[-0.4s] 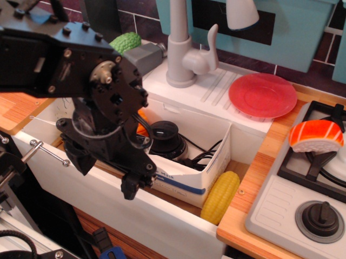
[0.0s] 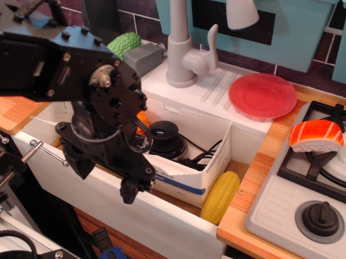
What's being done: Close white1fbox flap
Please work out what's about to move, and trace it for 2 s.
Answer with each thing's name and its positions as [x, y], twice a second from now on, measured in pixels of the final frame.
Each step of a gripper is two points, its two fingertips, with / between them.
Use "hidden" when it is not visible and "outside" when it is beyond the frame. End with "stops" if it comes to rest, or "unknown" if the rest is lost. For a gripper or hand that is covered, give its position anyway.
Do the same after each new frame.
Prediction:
white cardboard box flap: [117, 146] [117, 145] [128, 129] [140, 129] [152, 129]
black robot gripper: [83, 179]/[128, 203] [91, 173]/[133, 196] [110, 145]/[148, 168] [138, 139]/[173, 160] [165, 133]/[198, 152]

